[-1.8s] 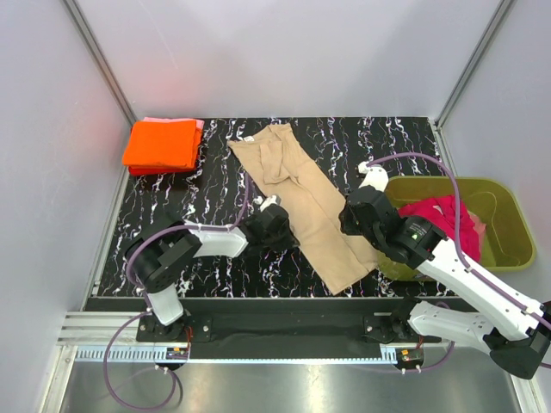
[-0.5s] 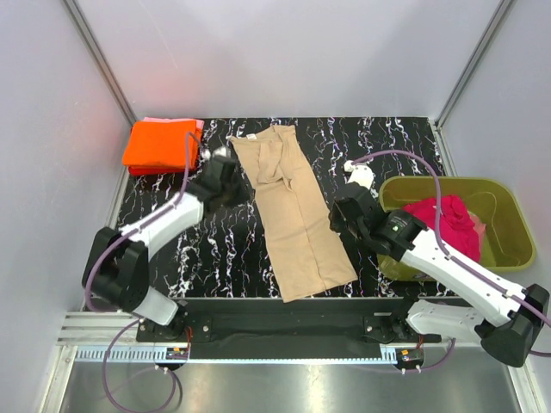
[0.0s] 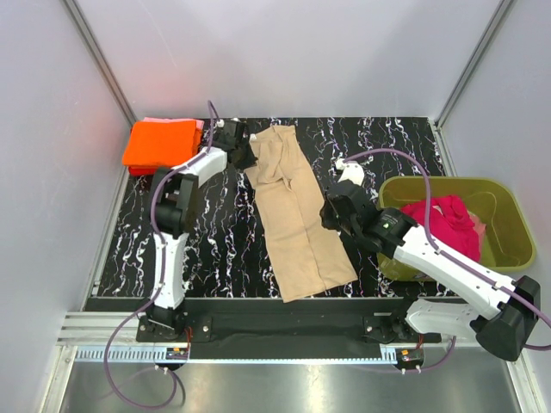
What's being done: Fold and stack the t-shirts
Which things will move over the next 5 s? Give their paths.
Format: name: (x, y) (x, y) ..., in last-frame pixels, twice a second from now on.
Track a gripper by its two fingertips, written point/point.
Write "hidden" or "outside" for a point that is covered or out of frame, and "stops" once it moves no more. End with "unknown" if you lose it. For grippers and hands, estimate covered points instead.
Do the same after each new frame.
robot's left gripper: (256, 163)/(256, 163) (269, 149)/(270, 149) (265, 154)/(269, 152) (257, 169)/(265, 166) (265, 278)/(276, 277) (281, 285)/(281, 285) (251, 292)/(257, 291) (239, 229)/(251, 225) (249, 209)/(258, 205) (256, 221)/(266, 217) (244, 253)/(255, 250)
robot's right gripper: (320, 212)/(324, 212) (315, 204)/(320, 204) (313, 208)/(319, 207) (319, 222)/(327, 221) (319, 225)/(327, 225) (322, 226)/(330, 225) (315, 227)/(324, 227) (312, 150)/(320, 152) (302, 126)/(310, 129) (299, 129)/(305, 131) (312, 119)/(321, 122)

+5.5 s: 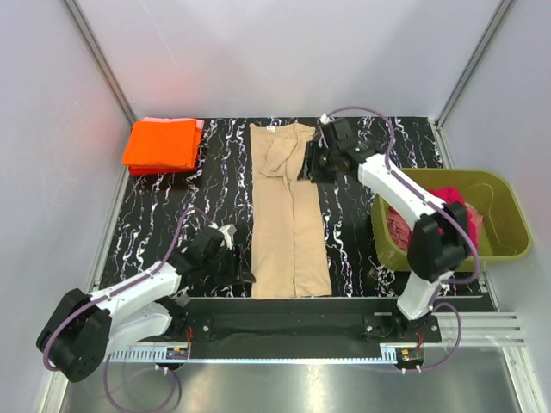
tan t-shirt: (288, 214) (288, 214) (288, 214) (287, 215) (287, 215) (286, 215) (286, 216) (285, 218) (284, 217) (283, 201) (284, 189)
robot's left gripper: (244, 282)/(255, 280) (252, 291)/(259, 290) (254, 293)/(254, 293) (254, 293)/(254, 293) (253, 294)/(253, 294) (252, 294)/(252, 294) (252, 294)/(252, 294) (250, 298)/(250, 298) (251, 290)/(251, 290) (255, 245)/(255, 245) (262, 203)/(262, 203)
robot's right gripper: (298, 179)/(311, 180) (316, 263)/(329, 265) (327, 284)/(338, 287) (323, 290)/(332, 292) (321, 293)/(330, 295) (328, 292)/(337, 294) (327, 293)/(332, 294) (325, 300)/(325, 300) (324, 294)/(324, 294) (319, 249)/(319, 249) (310, 199)/(310, 199)

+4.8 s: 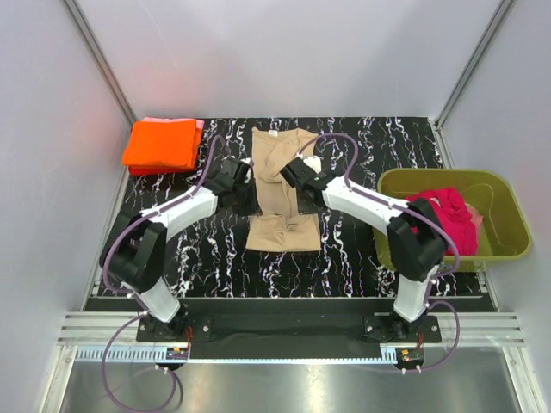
tan t-shirt: (284, 192) (283, 184) (283, 181) (283, 181) (283, 181) (283, 181) (283, 181) (283, 181) (283, 181) (285, 189) (287, 219)
robot's left gripper: (262, 213)/(262, 213) (257, 185)/(257, 185) (252, 181)/(254, 180) (242, 173)/(251, 171) (252, 179)/(260, 177) (248, 176)/(257, 174) (242, 210)/(252, 209) (245, 235)/(255, 233) (251, 231)/(253, 230) (250, 234)/(250, 234) (246, 274)/(246, 274)
robot's right gripper: (310, 211)/(310, 211) (315, 177)/(315, 177) (317, 174)/(318, 174) (312, 166)/(314, 166) (310, 171)/(312, 171) (312, 181)/(314, 181) (321, 199)/(331, 199) (311, 215)/(322, 215) (314, 227)/(324, 227) (321, 235)/(321, 235) (324, 274)/(324, 274)

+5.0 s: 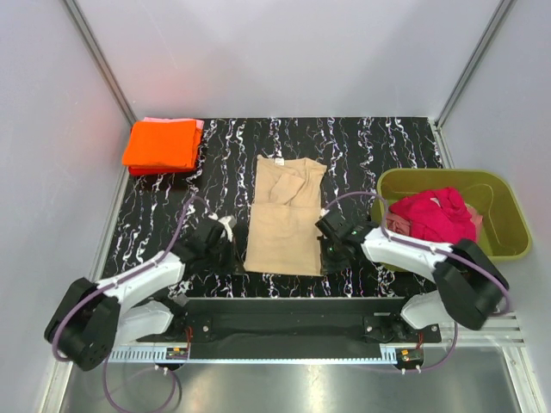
tan t-shirt: (287, 218) (296, 237) (297, 237) (295, 234) (294, 231) (293, 229) stops
robot's left gripper: (245, 271)/(245, 271) (243, 284)/(250, 283) (268, 216)/(278, 215) (269, 197)/(277, 197) (263, 184)/(270, 183) (247, 178)/(259, 177) (241, 275)/(254, 276) (249, 283)/(261, 282) (252, 285)/(261, 285) (256, 285)/(256, 285) (258, 276)/(258, 276)
robot's right gripper: (323, 272)/(323, 272) (335, 290)/(336, 290) (341, 292)/(346, 293) (336, 279)/(343, 280) (332, 273)/(339, 273) (325, 274)/(335, 275) (325, 286)/(334, 288) (324, 287)/(330, 288) (325, 289)/(332, 291) (331, 289)/(331, 289) (335, 281)/(335, 281)

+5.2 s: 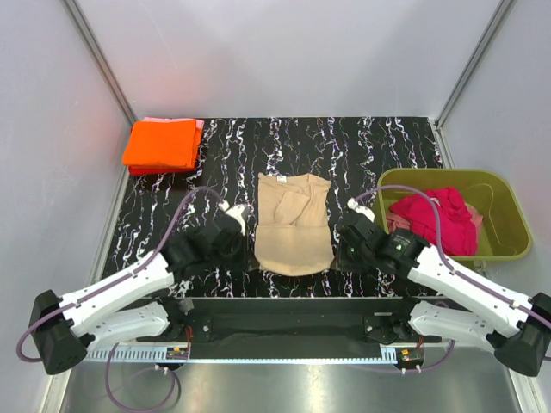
tan t-shirt: (294, 225) (294, 211) (294, 198) stops
robot's left gripper: (258, 264)/(258, 264) (262, 196)/(262, 196) (266, 163)/(266, 163) (258, 159)/(264, 158) (257, 179)/(264, 178) (264, 196)/(271, 196) (262, 201)/(270, 201) (270, 206)/(278, 206) (265, 209)/(275, 209) (260, 206)/(269, 206) (254, 216)/(262, 216)
robot's right gripper: (333, 266)/(333, 266) (335, 208)/(335, 208) (331, 172)/(331, 172) (323, 164)/(332, 163) (320, 166)/(328, 166) (317, 186)/(321, 186) (314, 198)/(317, 198) (315, 205)/(317, 205) (318, 210)/(320, 210) (313, 208)/(315, 208) (321, 220)/(323, 220)

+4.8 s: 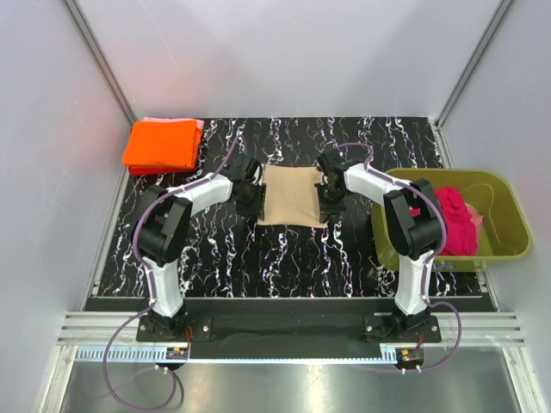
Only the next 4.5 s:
tan t-shirt: (294, 196) (294, 196) (294, 196) (288, 202) (284, 206) stops
robot's left gripper: (255, 217)/(263, 218) (252, 202)/(261, 201) (256, 212)/(265, 211) (261, 220)/(261, 220) (243, 210)/(253, 208) (248, 187)/(256, 186) (249, 180)/(258, 179) (255, 180)/(256, 180) (261, 175)/(261, 175) (260, 170)/(260, 170)
robot's right gripper: (321, 221)/(323, 221) (302, 199)/(304, 199) (293, 212)/(296, 212) (299, 202)/(303, 202) (303, 190)/(310, 190) (307, 181)/(317, 179) (310, 176)/(320, 173) (310, 176)/(320, 173) (311, 176)/(321, 174) (314, 178)/(324, 176)

